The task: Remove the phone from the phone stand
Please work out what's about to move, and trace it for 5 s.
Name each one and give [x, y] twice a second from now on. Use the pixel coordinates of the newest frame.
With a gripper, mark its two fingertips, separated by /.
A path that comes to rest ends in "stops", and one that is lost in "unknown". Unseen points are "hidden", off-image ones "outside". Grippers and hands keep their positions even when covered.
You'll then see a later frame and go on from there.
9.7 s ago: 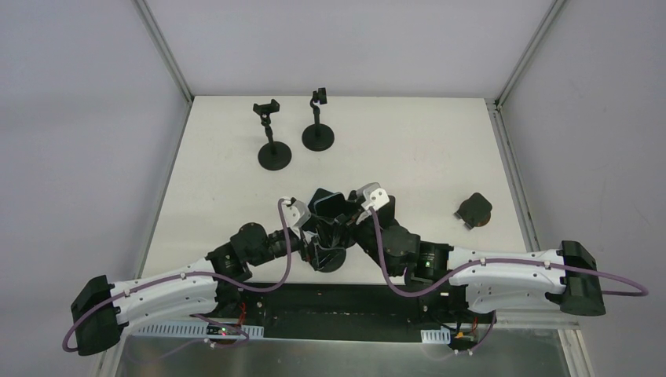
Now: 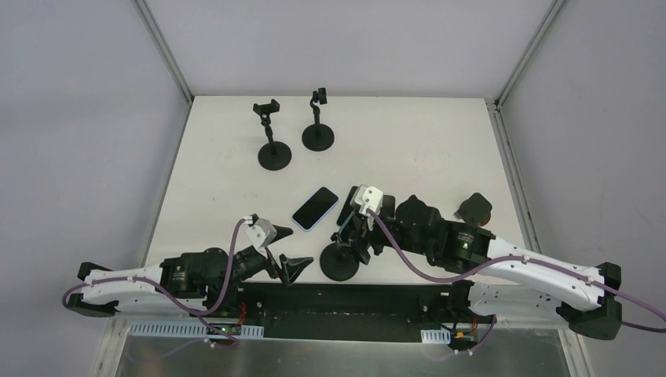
robot's left gripper: [292, 229]/[313, 256] [303, 232]/[321, 263] [313, 232]/[330, 265] [323, 233]/[340, 264] [326, 234]/[342, 266] [322, 226]/[340, 258] [328, 225]/[344, 258] [333, 225]/[347, 258] [337, 224]/[352, 255] stops
robot's right gripper: [339, 245]/[351, 220] [334, 246]/[345, 222] [332, 246]/[343, 223] [331, 245]/[342, 222] stops

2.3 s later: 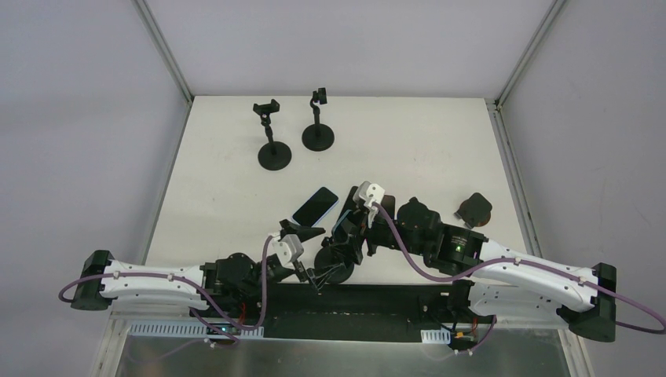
robot's left gripper: [325, 229]/[343, 261] [324, 224]/[341, 256] [331, 226]/[346, 259] [336, 225]/[351, 257] [338, 224]/[353, 254] [341, 222]/[355, 250] [337, 224]/[351, 251] stops
robot's right gripper: [331, 245]/[342, 223] [329, 244]/[341, 222] [328, 246]/[339, 224] [328, 247]/[338, 224] [327, 246]/[338, 224] [327, 246]/[338, 224] [326, 247]/[337, 225] [325, 245]/[336, 224] [323, 245]/[338, 222] [317, 235]/[339, 212] [315, 238]/[334, 218]

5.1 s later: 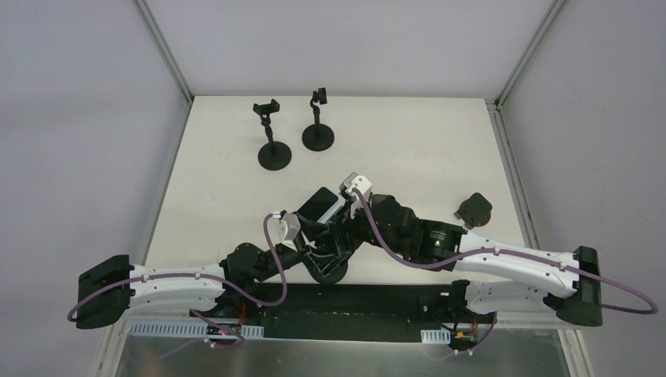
robot's right gripper: [318, 237]/[335, 218] [320, 233]/[336, 214] [327, 225]/[341, 207] [330, 228]/[343, 209] [323, 221]/[343, 208] [322, 223]/[343, 211] [321, 216]/[339, 202] [327, 216]/[341, 199] [323, 215]/[344, 205] [318, 219]/[341, 210] [319, 221]/[339, 210]

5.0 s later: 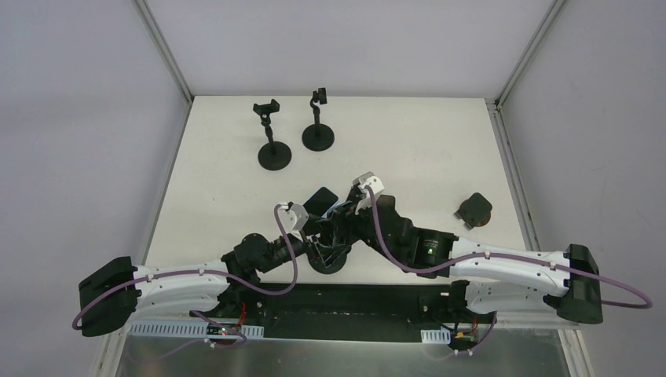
robot's left gripper: [338, 223]/[350, 243] [338, 223]/[350, 243] [331, 219]/[344, 238] [329, 217]/[343, 235] [328, 217]/[342, 234] [328, 216]/[342, 233] [325, 213]/[342, 234] [327, 216]/[341, 236] [328, 217]/[342, 235] [332, 217]/[345, 237] [334, 219]/[345, 239]

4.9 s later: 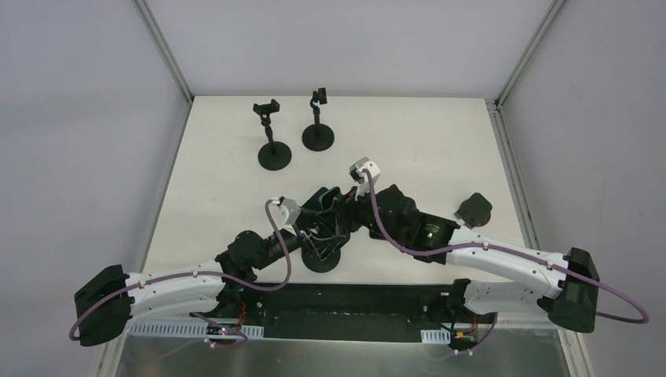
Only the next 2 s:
robot's left gripper: [333, 217]/[346, 237] [334, 229]/[342, 251] [335, 230]/[343, 252] [332, 224]/[343, 244] [332, 226]/[342, 246]
robot's right gripper: [319, 212]/[338, 200] [326, 227]/[340, 210] [320, 227]/[339, 212] [317, 227]/[338, 215] [319, 235]/[340, 222]

